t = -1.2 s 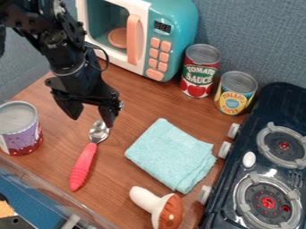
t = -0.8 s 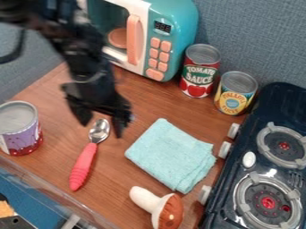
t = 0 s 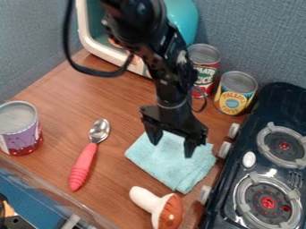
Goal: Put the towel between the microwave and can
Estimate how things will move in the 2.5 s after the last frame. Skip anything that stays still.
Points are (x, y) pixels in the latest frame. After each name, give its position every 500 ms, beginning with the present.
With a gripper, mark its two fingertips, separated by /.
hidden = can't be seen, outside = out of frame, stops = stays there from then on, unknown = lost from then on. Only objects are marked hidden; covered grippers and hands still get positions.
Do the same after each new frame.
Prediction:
light blue towel: (171, 155) (171, 155) (166, 149) (133, 128) (100, 107) (73, 90)
spoon with red handle: (88, 154) (88, 154) (88, 154) (85, 154) (82, 153) (79, 153)
black robot gripper: (155, 145)/(188, 157) (155, 149)/(185, 163) (150, 142)/(180, 156) (116, 124)/(146, 132) (82, 106)/(112, 108) (55, 91)/(85, 89)

